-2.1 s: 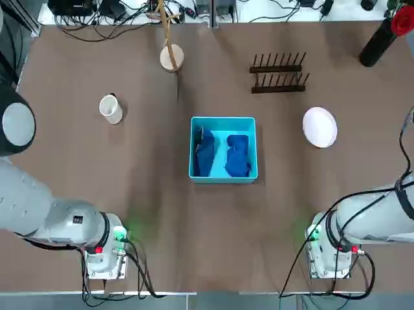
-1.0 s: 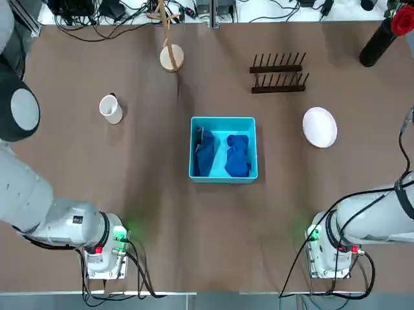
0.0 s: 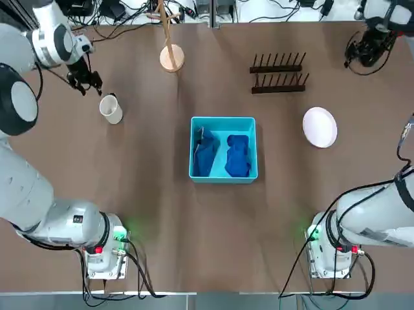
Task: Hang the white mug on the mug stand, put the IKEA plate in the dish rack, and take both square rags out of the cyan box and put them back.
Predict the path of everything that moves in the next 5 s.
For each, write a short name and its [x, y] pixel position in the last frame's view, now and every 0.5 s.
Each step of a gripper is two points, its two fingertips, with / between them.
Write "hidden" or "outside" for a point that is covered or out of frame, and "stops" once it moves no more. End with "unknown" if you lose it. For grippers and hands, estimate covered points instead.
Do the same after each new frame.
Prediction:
white mug: [111, 108] [111, 108] [110, 110] [111, 90] [119, 58] [128, 36] [135, 29] [141, 26] [147, 29] [153, 33] [155, 32]
pale pink plate: [320, 127] [320, 127] [320, 127] [321, 126] [320, 128] [319, 130] [319, 130] [319, 130] [318, 127] [315, 119] [319, 110]
left gripper: [84, 95]/[100, 95] [92, 112]/[104, 110] [98, 112]/[102, 110] [101, 89]/[105, 88] [108, 59]/[112, 57] [118, 39]/[121, 37] [125, 33]/[128, 30] [131, 31]/[134, 28] [136, 33]/[139, 29] [139, 34]/[145, 27] [131, 29]/[145, 23]
right gripper: [345, 67]/[364, 67] [332, 98]/[349, 96] [326, 108]/[340, 108] [325, 109]/[338, 109] [325, 111]/[338, 110] [325, 112]/[340, 110] [325, 112]/[340, 110] [324, 113]/[337, 111] [324, 114]/[332, 114] [325, 113]/[328, 115] [331, 102]/[334, 104]

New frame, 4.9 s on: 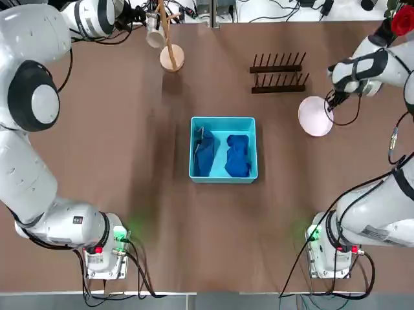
pale pink plate: [316, 116] [334, 85] [330, 72] [325, 59] [320, 46] [316, 48] [312, 50] [310, 55] [307, 60] [304, 63] [304, 64]
blue rag with grey edge: [204, 152] [204, 152] [204, 152] [204, 152] [204, 152] [204, 153] [204, 154] [204, 155] [205, 156] [206, 151] [194, 124]
left gripper: [133, 30]/[146, 23] [124, 28]/[140, 24] [138, 49]/[155, 49] [152, 69]/[171, 74] [166, 89]/[186, 99] [182, 118]/[202, 124] [199, 147]/[219, 149] [205, 147]/[218, 147] [210, 146]/[218, 146] [213, 136]/[218, 136] [199, 107]/[204, 107]
right gripper: [327, 109]/[329, 111] [348, 73]/[351, 76] [341, 58]/[344, 61] [334, 43]/[337, 46] [327, 28]/[331, 31] [321, 31]/[324, 33] [314, 34]/[318, 36] [311, 38]/[315, 40] [308, 43]/[312, 45] [305, 46]/[310, 48] [303, 44]/[313, 47]

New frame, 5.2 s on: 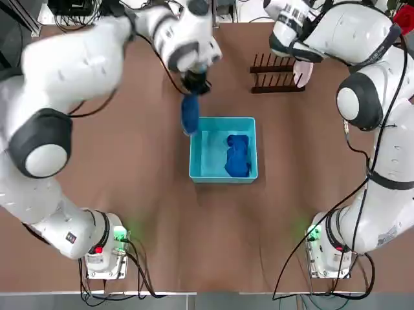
blue rag with grey edge: [190, 114] [155, 96] [143, 117] [125, 125] [106, 130] [86, 134] [103, 129] [122, 129] [141, 130] [125, 134] [100, 138]
bright blue rag: [237, 156] [237, 156] [237, 156] [237, 156] [237, 156] [237, 156] [237, 156] [238, 157] [238, 158] [250, 137] [266, 111]
left gripper: [193, 96]/[199, 95] [156, 79]/[160, 78] [145, 103]/[150, 103] [129, 113]/[133, 112] [110, 117]/[114, 117] [91, 121]/[95, 121] [107, 118]/[112, 117] [125, 117]/[130, 116] [144, 117]/[148, 116] [128, 120]/[133, 120] [104, 125]/[109, 124]
right gripper: [301, 44]/[314, 46] [300, 29]/[314, 30] [325, 20]/[348, 20] [304, 45]/[328, 46] [271, 79]/[293, 79] [237, 112]/[257, 113] [230, 139]/[248, 140] [231, 146]/[243, 147] [234, 148]/[239, 149] [249, 122]/[253, 124] [267, 90]/[272, 92]

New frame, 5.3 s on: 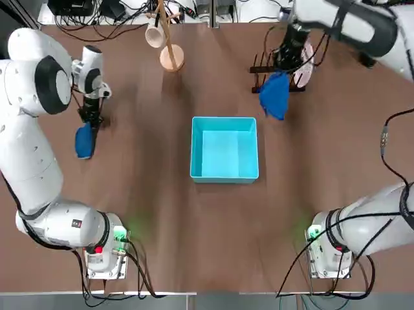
blue rag with grey edge: [85, 140] [85, 132] [104, 118] [137, 110] [175, 121] [200, 149] [204, 155] [210, 154] stops
bright blue rag: [275, 96] [320, 82] [333, 88] [339, 107] [335, 118] [320, 119] [303, 119] [312, 116] [324, 114] [317, 96] [310, 77]
left gripper: [90, 127]/[94, 127] [91, 119]/[95, 118] [109, 105]/[114, 104] [142, 93]/[146, 92] [179, 102]/[184, 101] [204, 130]/[208, 130] [208, 137]/[213, 136] [202, 134]/[217, 134] [202, 121]/[213, 121] outside outside
right gripper: [278, 71]/[283, 73] [325, 61]/[330, 63] [340, 69]/[344, 72] [346, 94]/[349, 96] [337, 108]/[340, 111] [313, 106]/[316, 108] [296, 107]/[299, 109] [318, 103]/[322, 106] [332, 101]/[336, 103] [324, 77]/[328, 79] [315, 53]/[320, 55]

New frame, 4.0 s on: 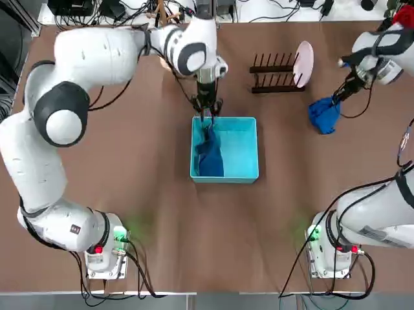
bright blue rag: [324, 114] [317, 96] [310, 77] [283, 93] [252, 117] [240, 137] [241, 153] [239, 158] stops
right gripper: [332, 101]/[336, 103] [324, 77]/[328, 79] [315, 53]/[320, 55] [287, 70]/[291, 71] [253, 97]/[258, 98] [240, 118]/[244, 120] [239, 136]/[243, 137] [237, 137]/[251, 140] [250, 83]/[268, 94] [295, 43]/[316, 50] [332, 28]/[353, 30]

